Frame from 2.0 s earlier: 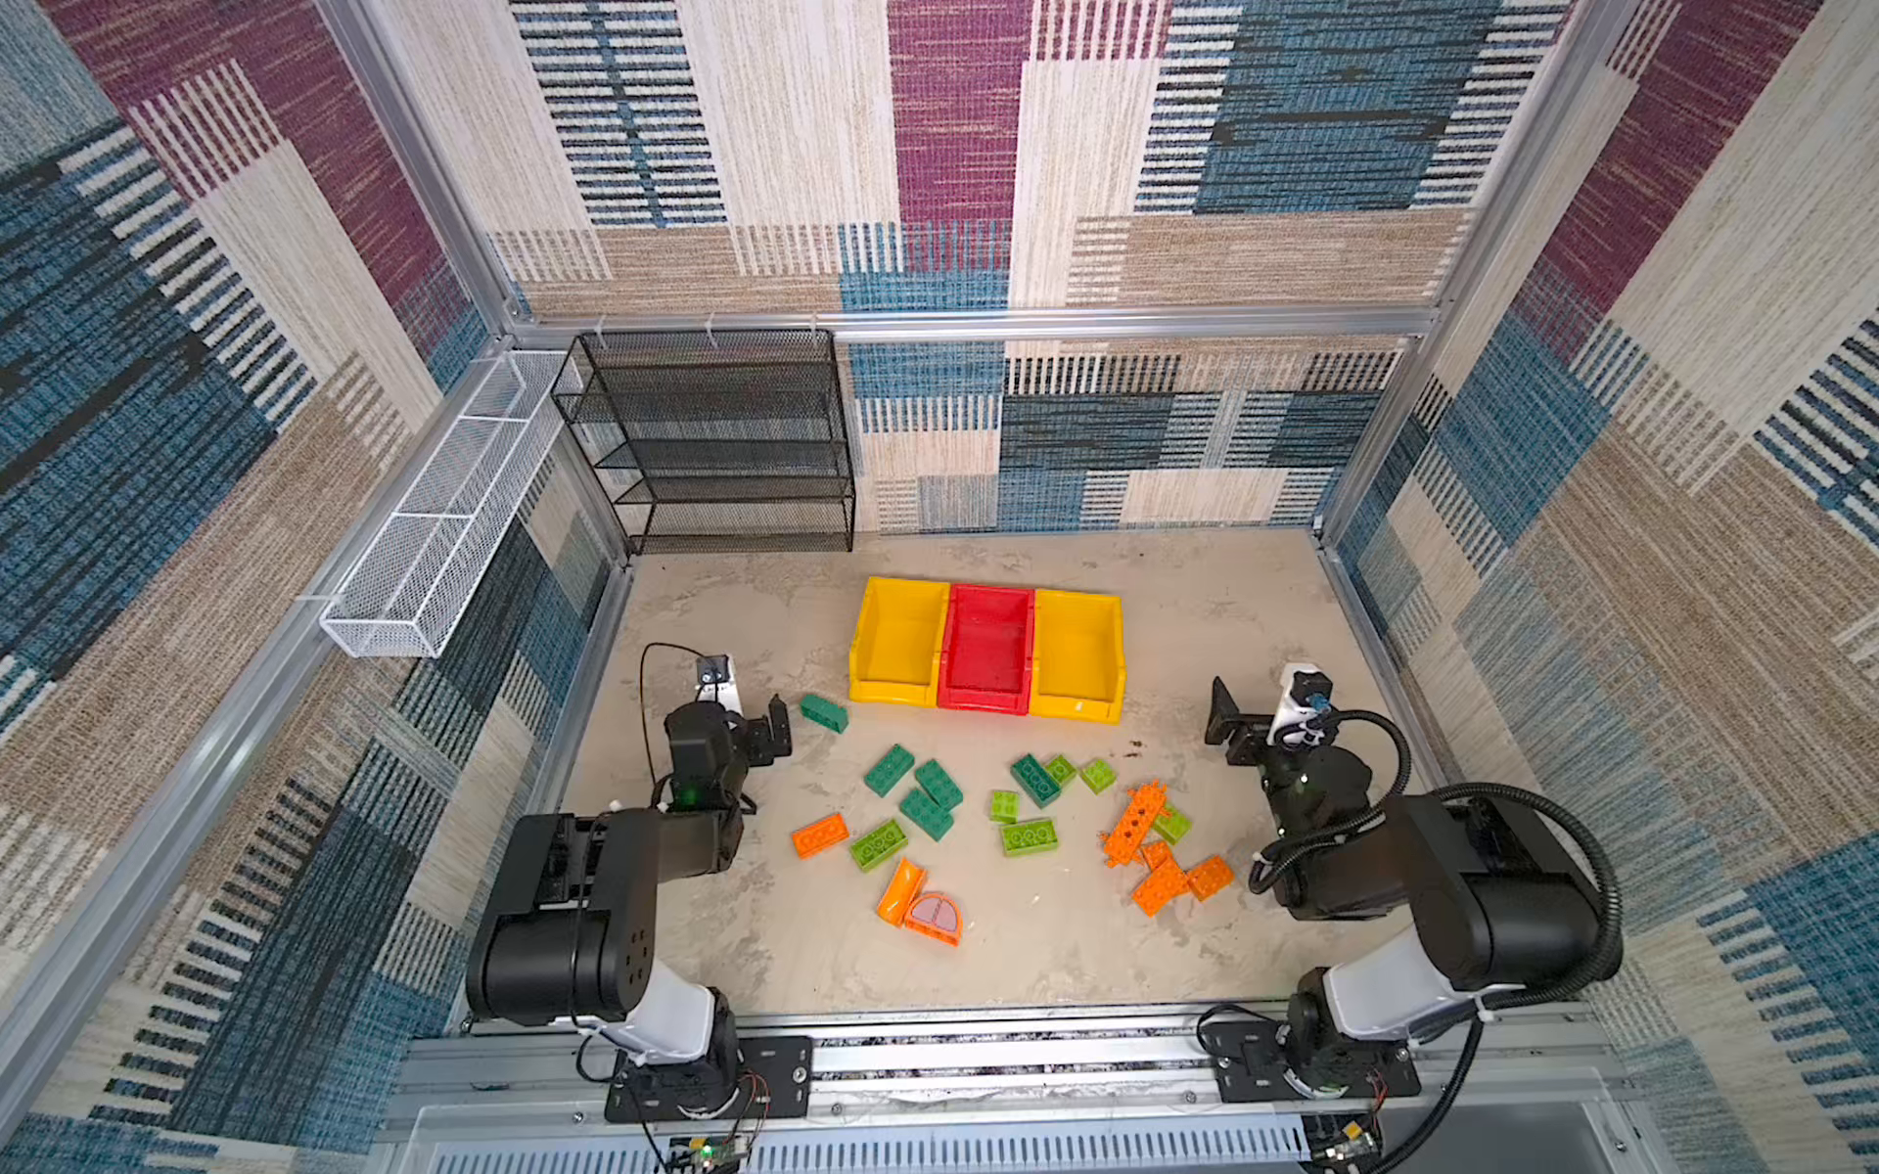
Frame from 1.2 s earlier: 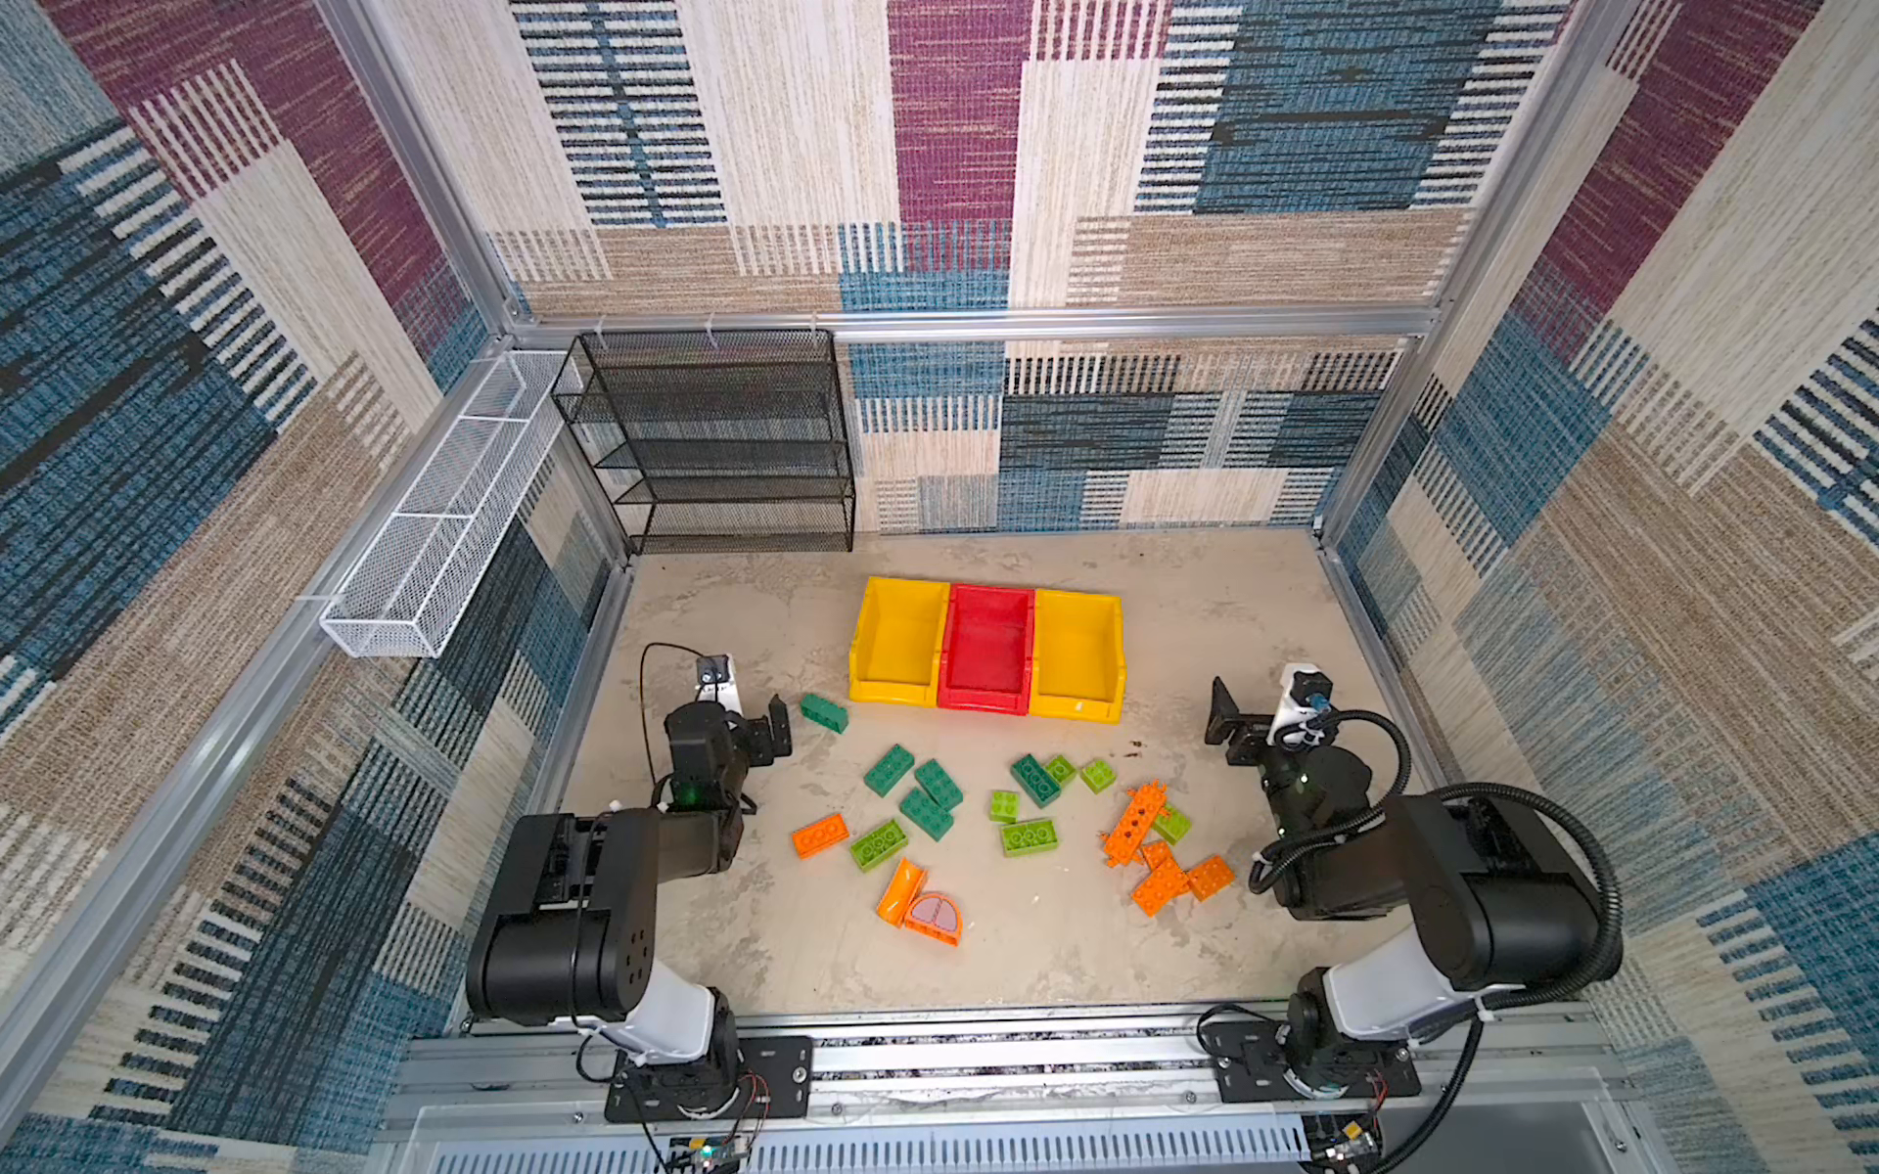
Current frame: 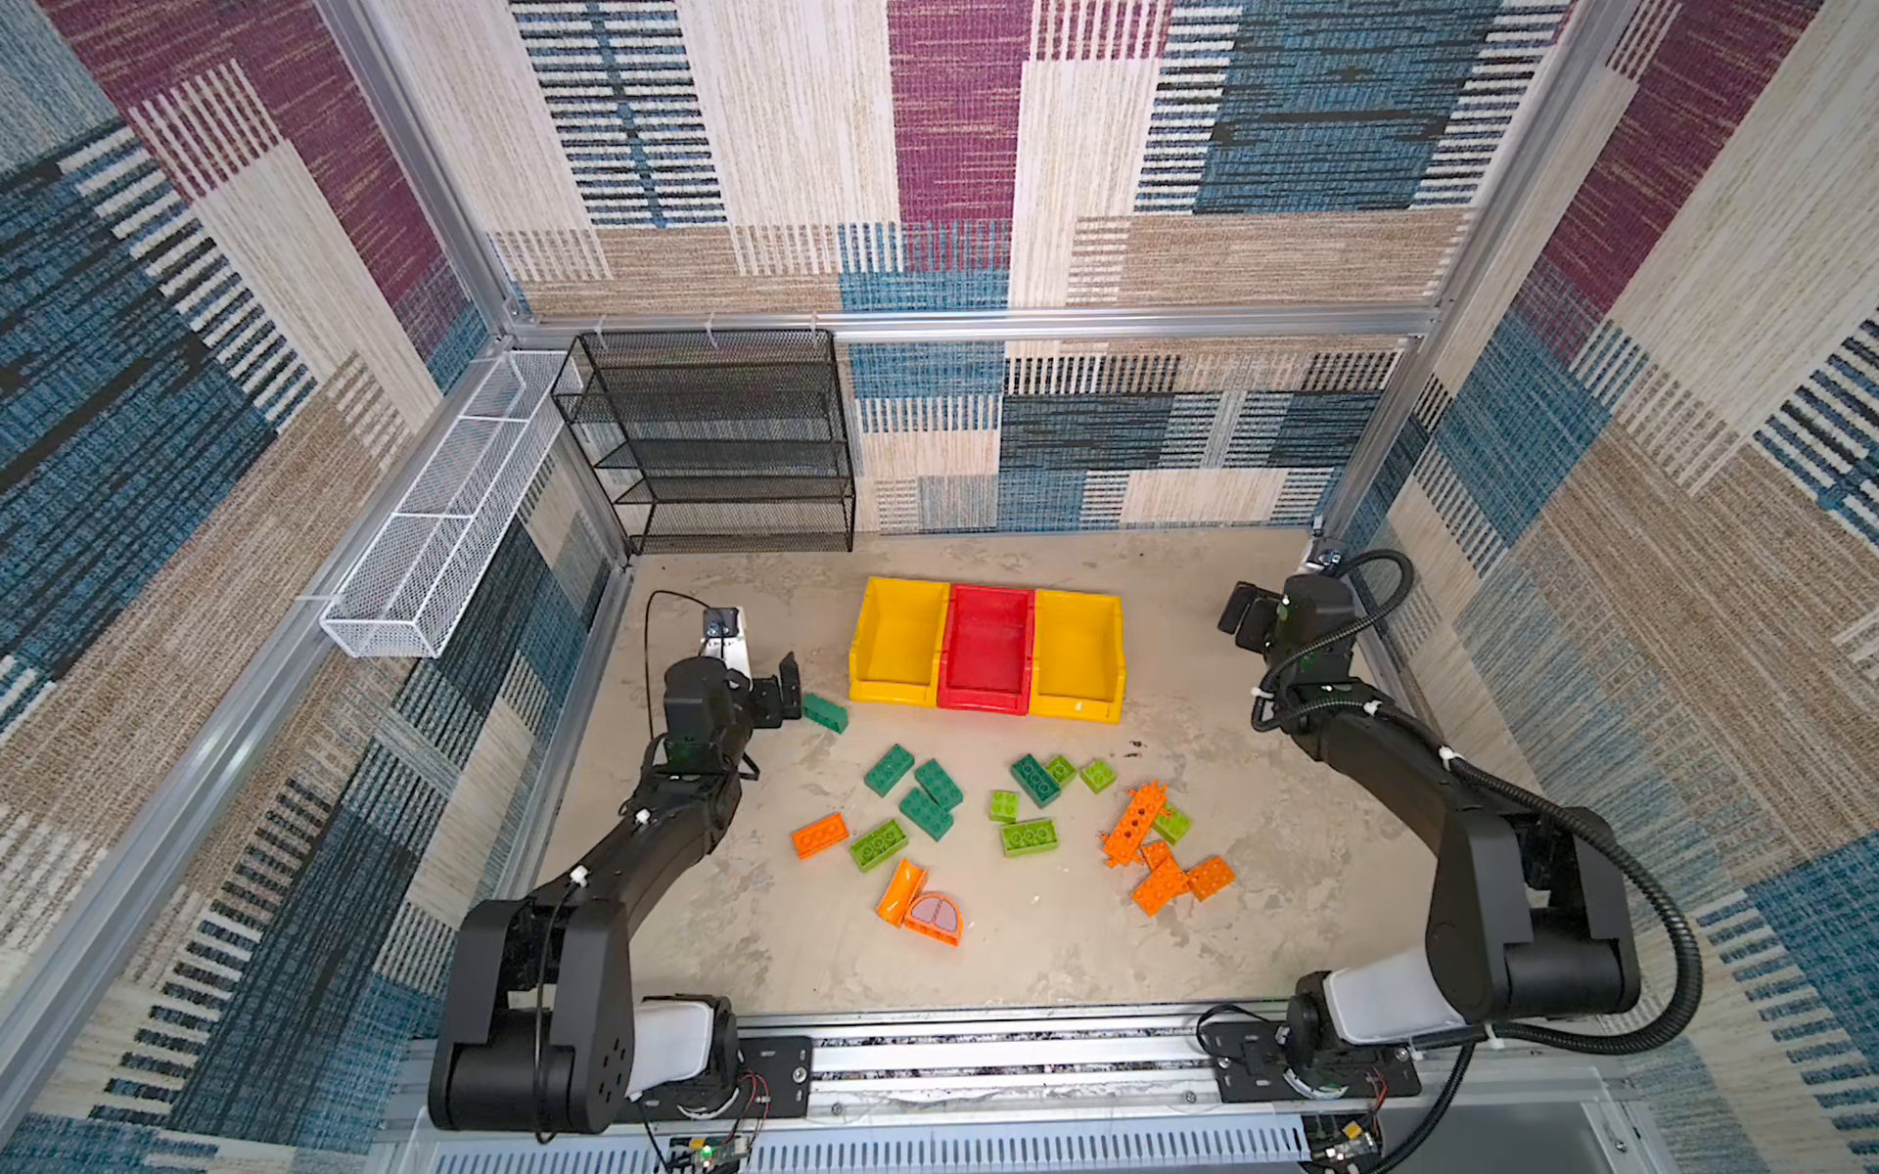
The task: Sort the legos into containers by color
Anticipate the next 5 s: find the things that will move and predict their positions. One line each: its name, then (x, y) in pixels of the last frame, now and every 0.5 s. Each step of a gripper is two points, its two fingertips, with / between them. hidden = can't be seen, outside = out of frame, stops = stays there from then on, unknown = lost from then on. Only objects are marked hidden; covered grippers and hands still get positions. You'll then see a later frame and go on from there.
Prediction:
long orange lego plate: (1133, 822) (1133, 822) (1133, 822) (1133, 822) (1133, 824) (1118, 788) (1093, 727) (1069, 666) stops
left gripper: (710, 657)/(790, 655) (857, 671)/(934, 684) (895, 722)/(971, 739) (890, 719)/(966, 737) (890, 719)/(966, 737) (884, 719)/(961, 736) (875, 719)/(952, 735) (866, 719)/(943, 734) (913, 727)/(987, 748) (971, 731)/(1039, 759) (973, 729)/(1041, 759)
right gripper: (1227, 602)/(1286, 610) (1156, 710)/(1209, 725) (1127, 820)/(1187, 840) (1104, 825)/(1169, 845) (1106, 823)/(1154, 841) (1094, 781)/(1136, 796) (1073, 713)/(1117, 724) (1051, 646)/(1098, 652) (1128, 759)/(1189, 773) (1174, 857)/(1233, 899) (1171, 836)/(1211, 864)

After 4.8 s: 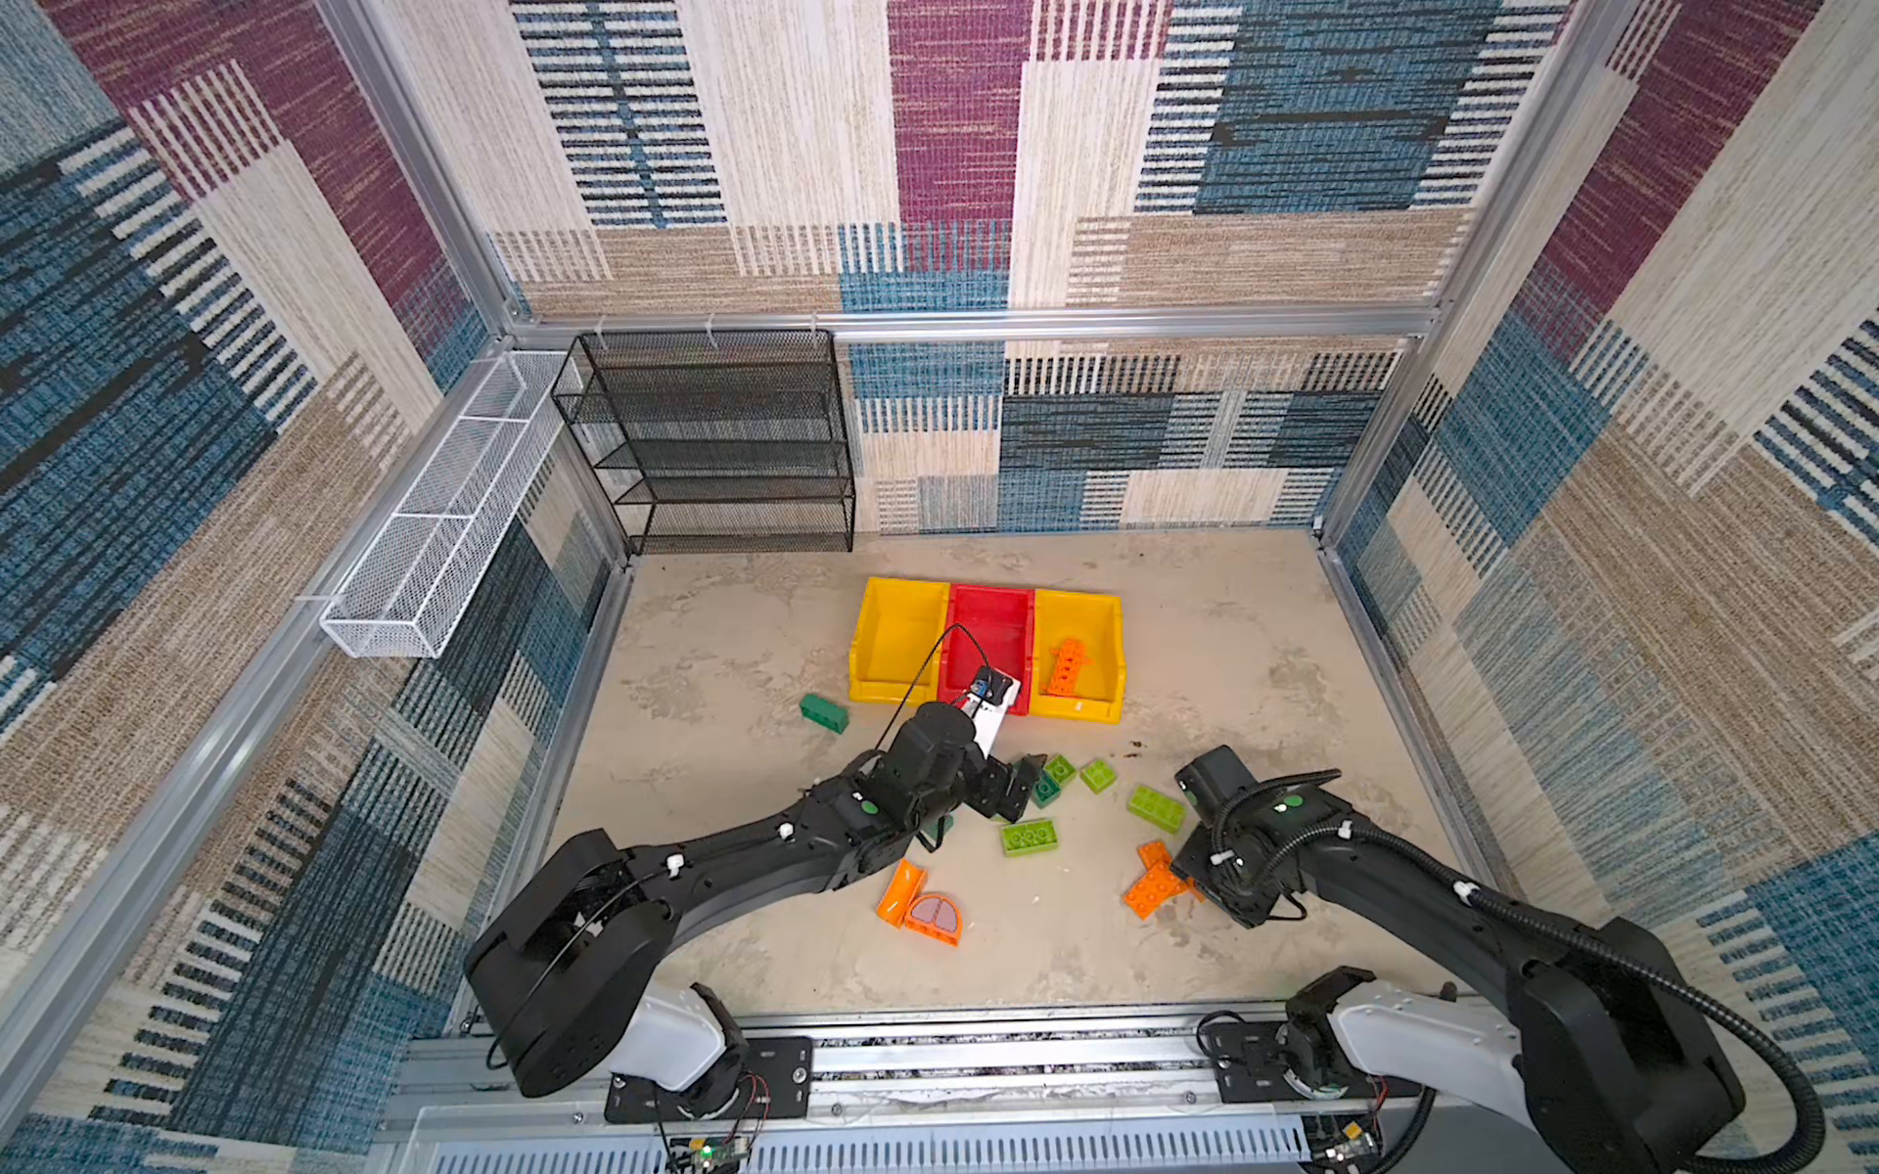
orange lego brick: (1154, 889) (1154, 889) (1154, 889) (1154, 889) (1154, 889) (1154, 889) (1154, 889) (1146, 889) (1133, 820) (1115, 721) (1090, 663)
left gripper: (975, 731)/(1042, 760) (968, 726)/(1038, 756) (937, 725)/(1009, 750) (910, 729)/(986, 750) (924, 741)/(998, 765) (940, 747)/(1013, 776) (943, 748)/(1016, 776) (943, 748)/(1016, 775) (937, 746)/(1010, 772) (927, 740)/(1000, 765) (910, 731)/(983, 751)
right gripper: (1183, 869)/(1224, 898) (1148, 772)/(1185, 795) (1085, 685)/(1123, 700) (1062, 657)/(1108, 667) (1100, 761)/(1158, 776) (1126, 862)/(1186, 889) (1123, 886)/(1181, 921) (1119, 879)/(1166, 910) (1108, 805)/(1149, 831) (1088, 706)/(1129, 725) (1058, 639)/(1105, 650)

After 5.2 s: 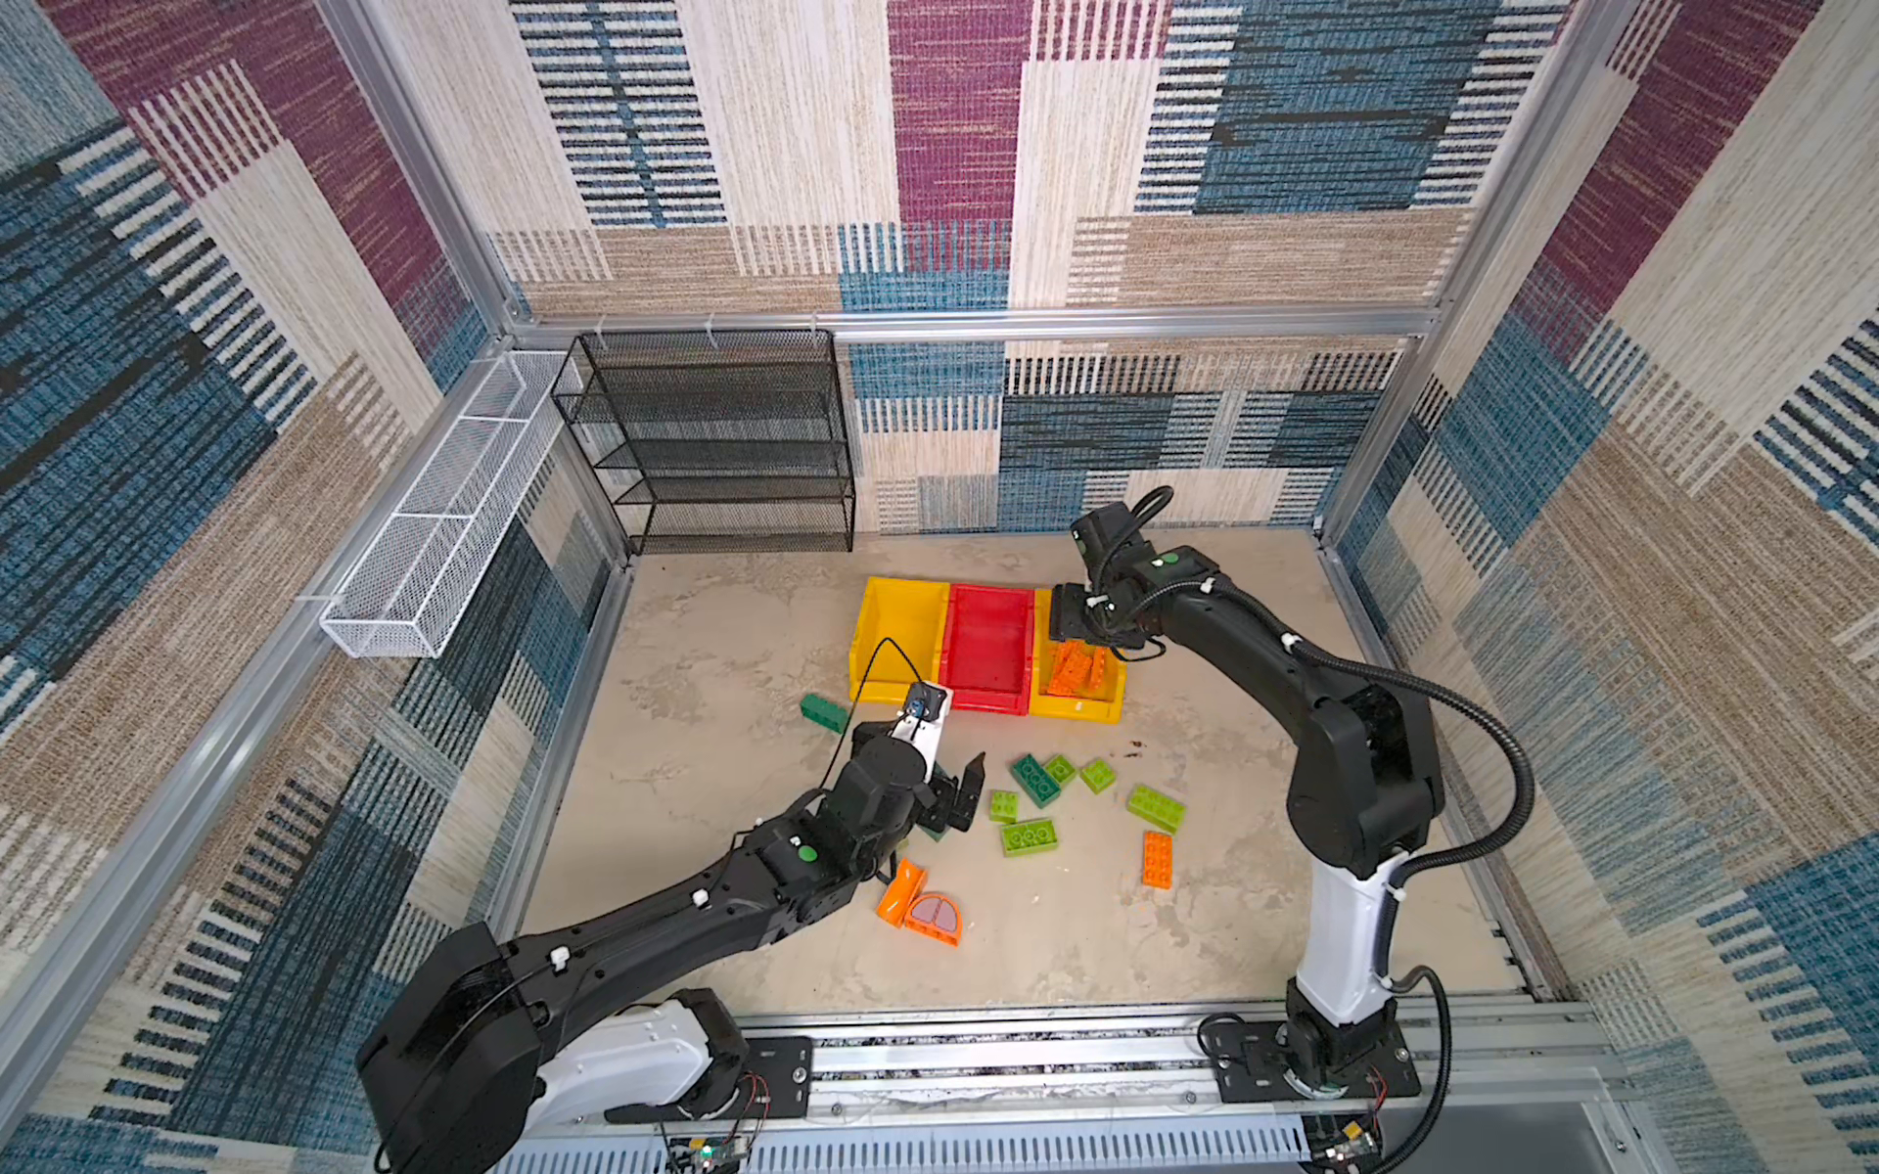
orange lego brick: (1157, 860) (1157, 860) (1157, 860) (1146, 831) (1105, 699) (1083, 672) stops
left gripper: (910, 731)/(983, 751) (932, 741)/(1006, 765) (938, 742)/(1011, 769) (928, 739)/(1002, 762) (913, 733)/(989, 754) (884, 734)/(963, 751) (818, 773)/(895, 776) (791, 841)/(858, 839) (775, 875)/(863, 836) (779, 869)/(857, 832) (790, 860)/(846, 834)
right gripper: (1054, 634)/(1113, 643) (1112, 774)/(1171, 785) (1138, 850)/(1192, 861) (1126, 829)/(1167, 838) (1091, 704)/(1130, 711) (1051, 640)/(1113, 646) (1055, 633)/(1109, 637) (1060, 647)/(1101, 657) (1063, 657)/(1098, 672) stops

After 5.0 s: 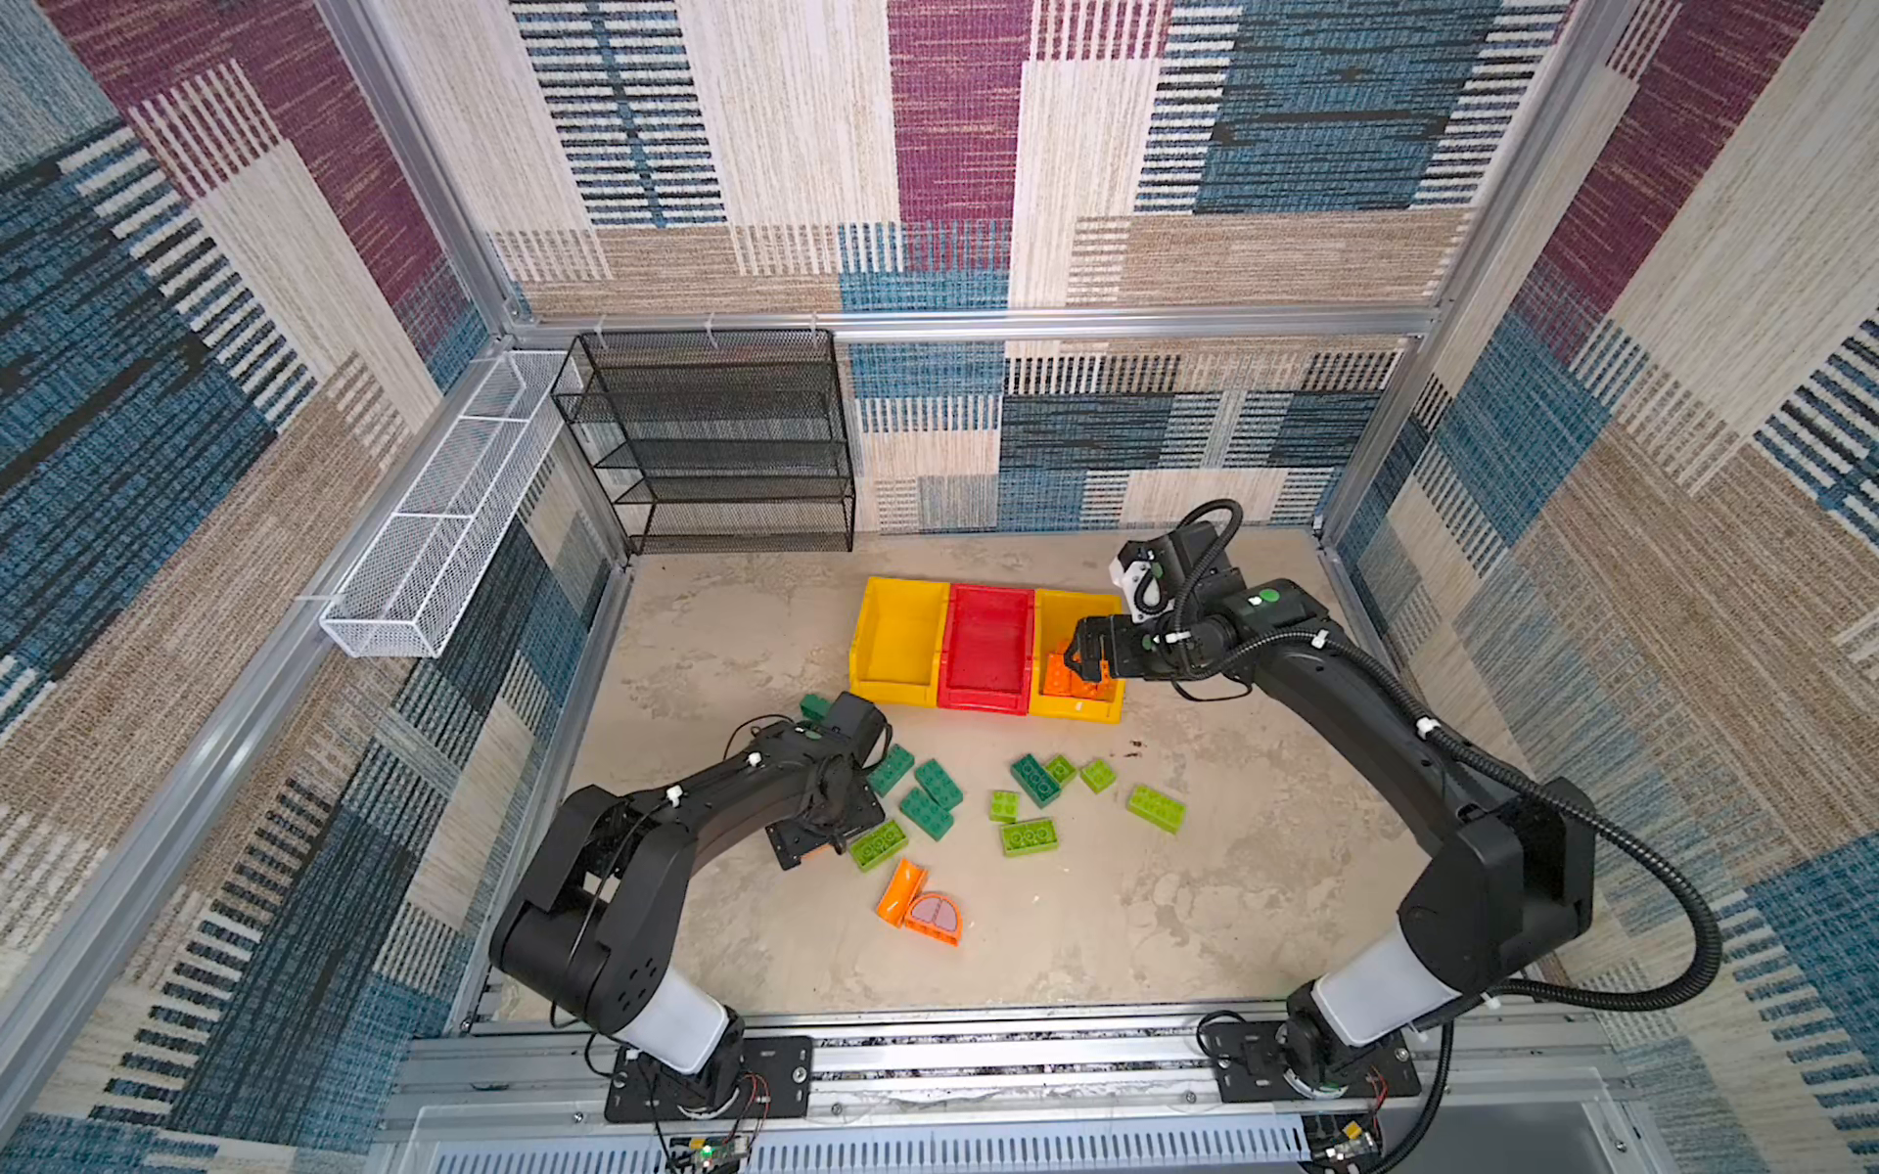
smooth orange lego brick: (901, 889) (901, 889) (901, 889) (901, 889) (901, 889) (901, 889) (901, 889) (901, 889) (901, 889) (906, 889) (928, 829)
left gripper: (790, 860)/(846, 834) (814, 830)/(855, 810) (884, 716)/(928, 701) (1016, 649)/(1057, 646) (1060, 640)/(1095, 640) (1042, 622)/(1095, 625) (920, 788)/(983, 795) (871, 874)/(936, 885) (878, 898)/(936, 907) (884, 896)/(930, 903) (908, 834)/(950, 841)
right gripper: (1069, 660)/(1101, 675) (1075, 659)/(1110, 674) (1101, 672)/(1133, 690) (1151, 681)/(1177, 704) (1174, 687)/(1201, 710) (1169, 684)/(1192, 707) (1137, 680)/(1164, 705) stops

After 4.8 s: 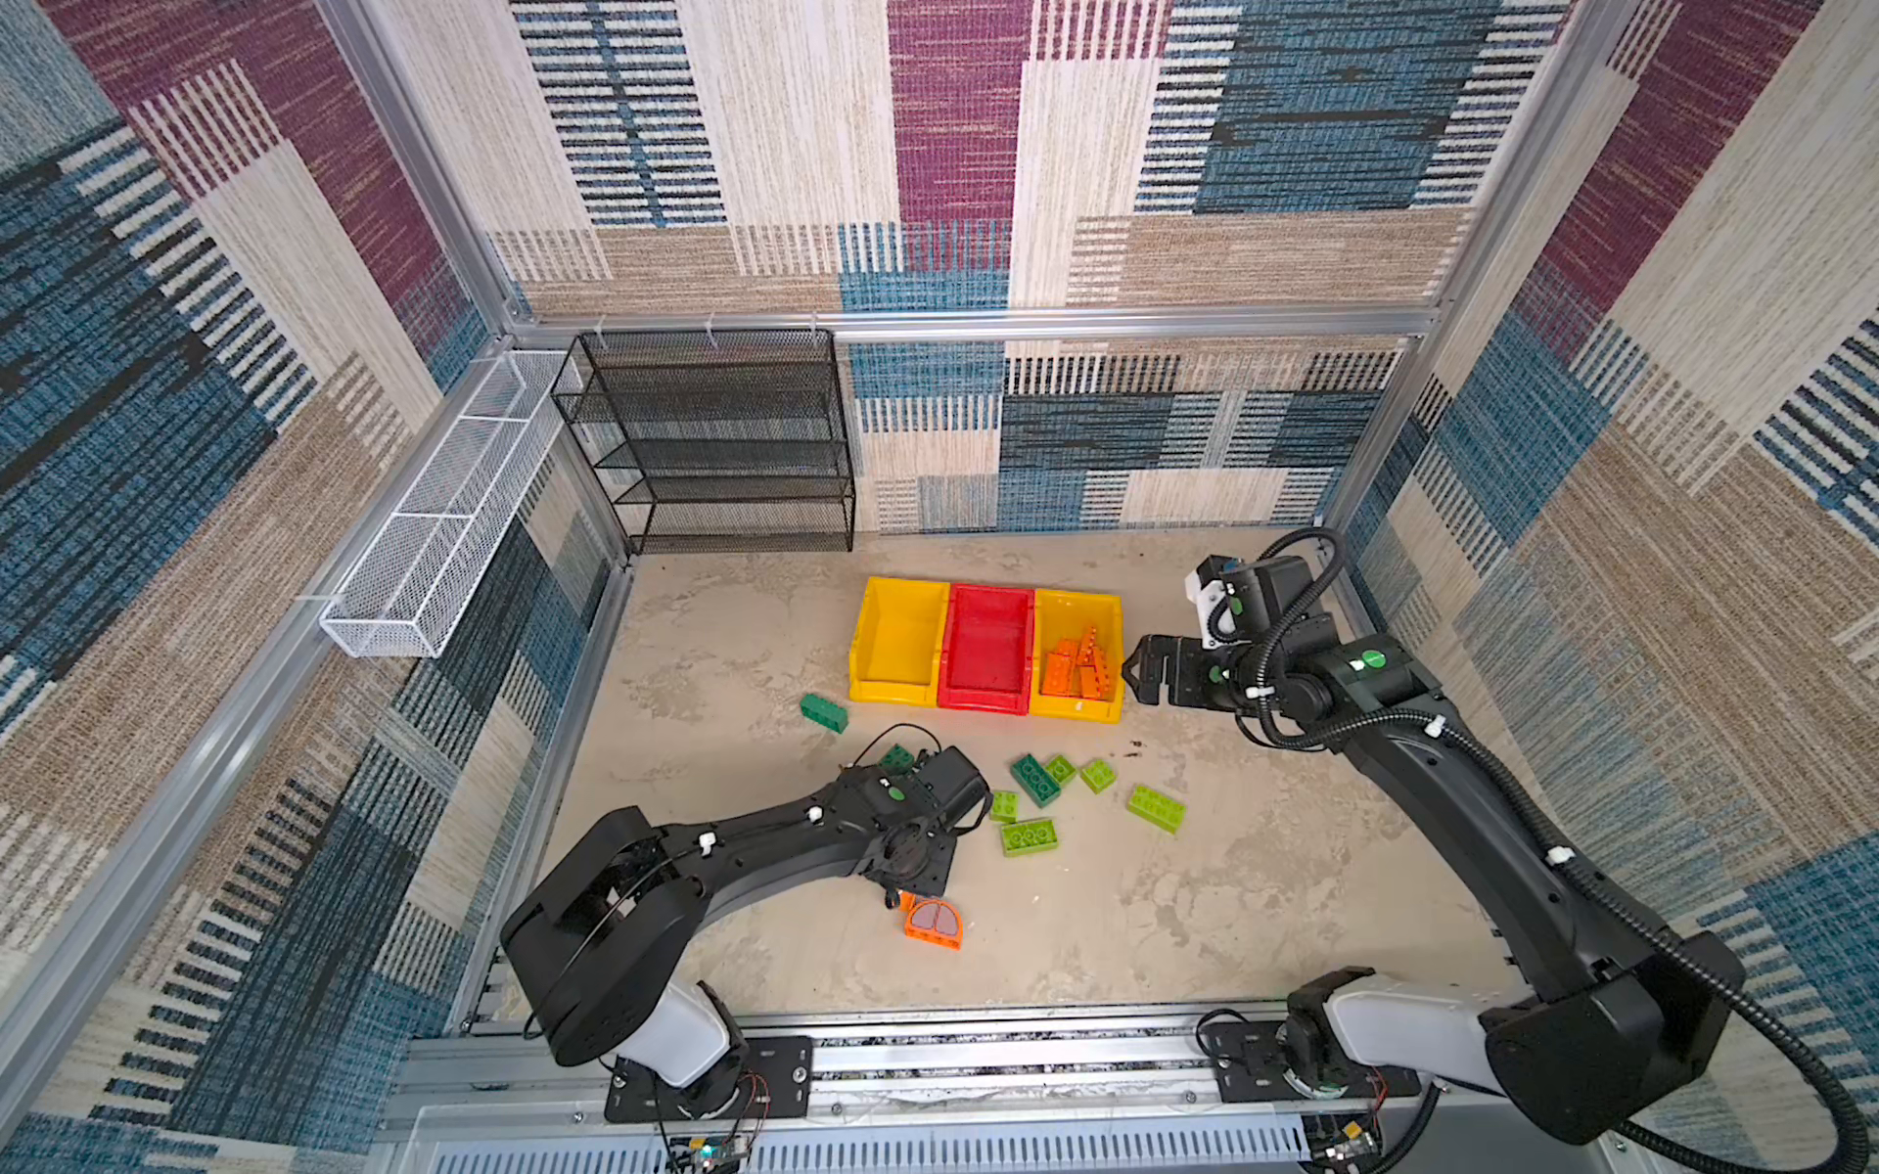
smooth orange lego brick: (910, 878) (954, 757) hidden (1060, 637) stops
orange and pink arched lego: (934, 925) (934, 925) (934, 925) (934, 925) (934, 925) (934, 925) (934, 925) hidden hidden (960, 819) hidden
left gripper: (890, 883)/(931, 889) (936, 760)/(978, 769) (1011, 672)/(1048, 679) (1035, 626)/(1096, 632) (910, 699)/(978, 699) (760, 854)/(816, 866) (744, 877)/(795, 889) (734, 885)/(784, 897) (731, 884)/(781, 896) (743, 874)/(795, 886) (784, 830)/(844, 831)
right gripper: (1122, 675)/(1151, 701) (1127, 681)/(1154, 707) (1161, 679)/(1184, 705) (1172, 678)/(1195, 704) (1084, 735)/(1121, 765) (986, 895)/(1033, 922) (933, 916)/(980, 952) (918, 922)/(962, 956) (920, 907)/(960, 938) (940, 835)/(974, 872) (990, 737)/(1025, 761)

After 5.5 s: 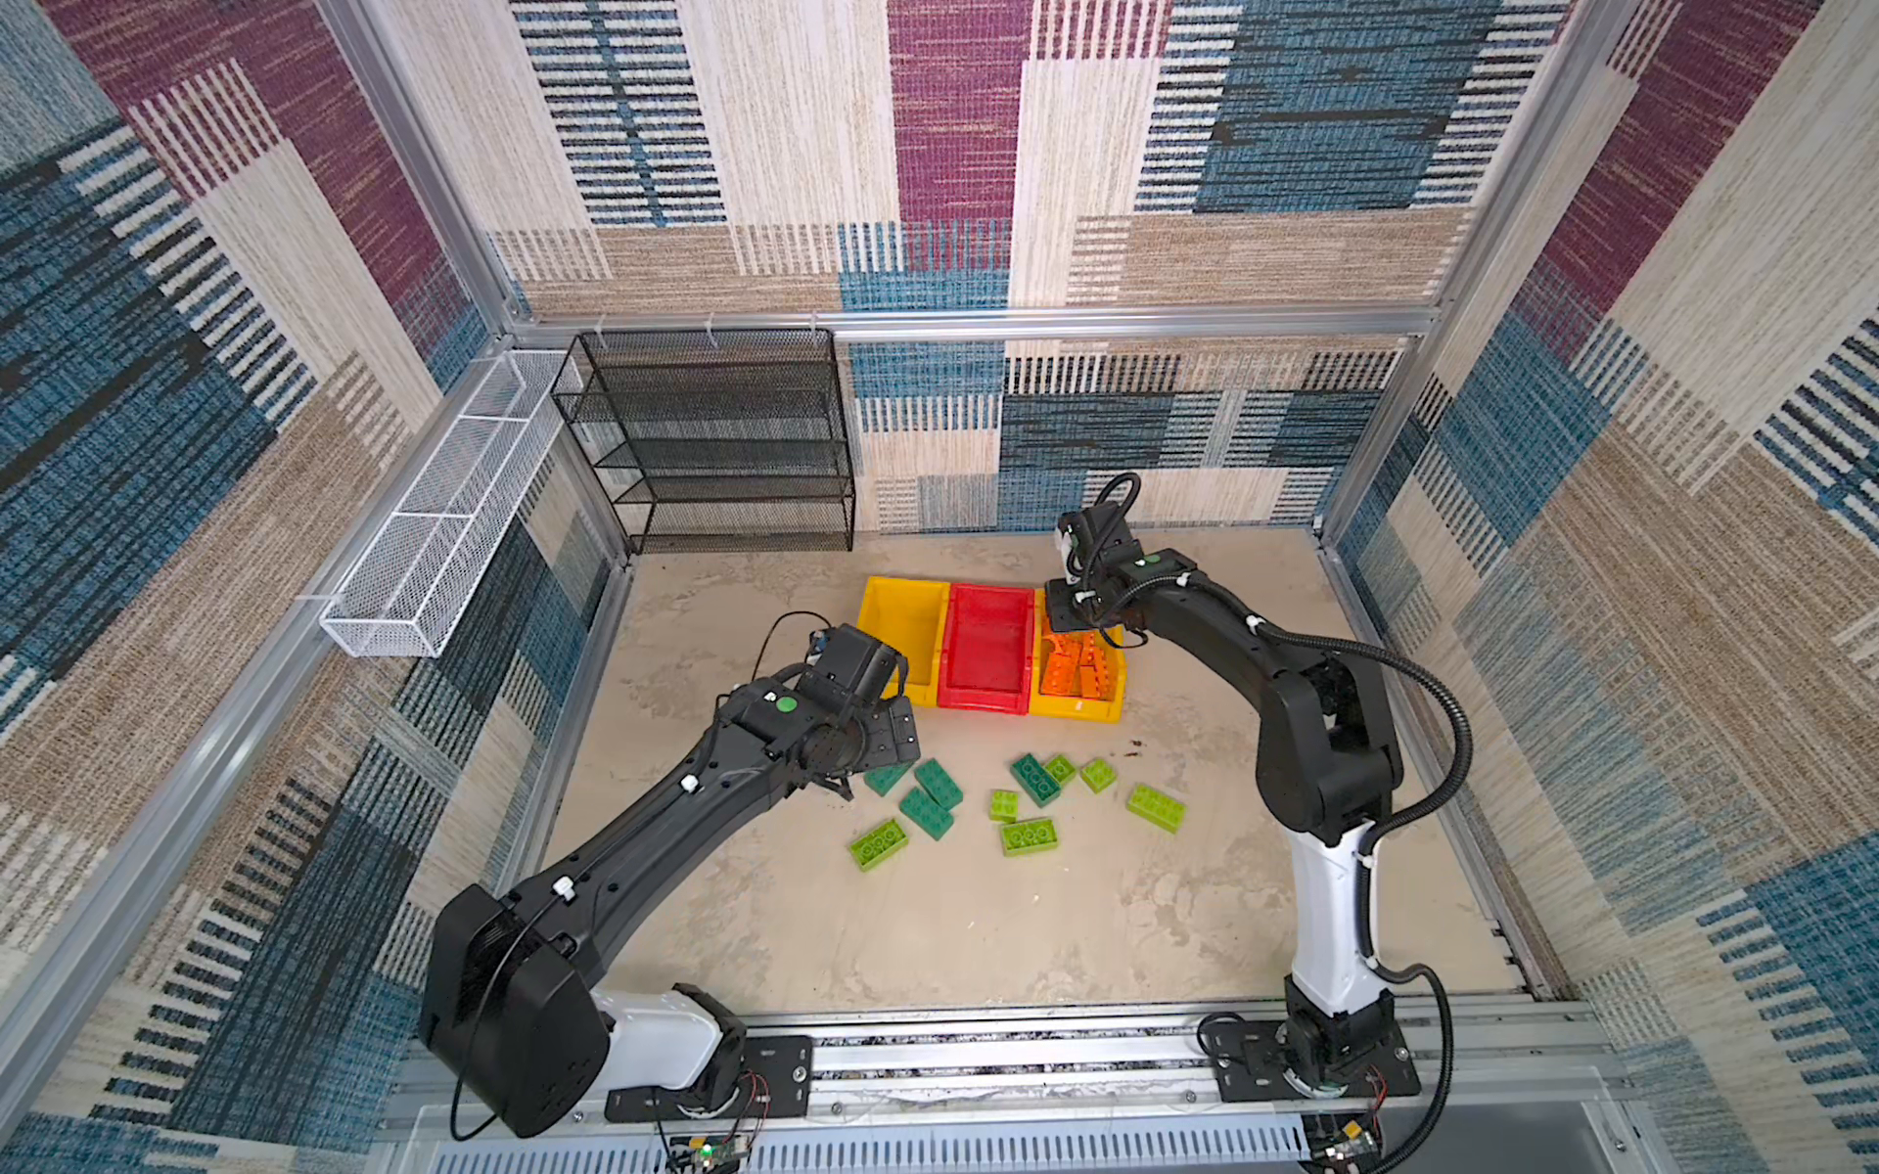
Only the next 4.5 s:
dark green rounded lego brick: hidden hidden (825, 710) (824, 711) (816, 719) (856, 657) (901, 635) (918, 637) stops
left gripper: (840, 769)/(910, 754) (805, 762)/(882, 726) (773, 744)/(854, 698) (781, 725)/(845, 685) (788, 729)/(837, 697) (835, 664)/(879, 645) (873, 627)/(925, 612) (858, 673)/(915, 664) (848, 735)/(907, 739) (862, 765)/(911, 780)
right gripper: (1054, 622)/(1095, 625) (1040, 622)/(1104, 622) (1059, 615)/(1111, 618) (1081, 631)/(1128, 634) (1089, 631)/(1132, 636) (1098, 653)/(1133, 664) (1107, 652)/(1137, 666) (1110, 652)/(1139, 669) (1104, 662)/(1135, 679) (1101, 668)/(1134, 686)

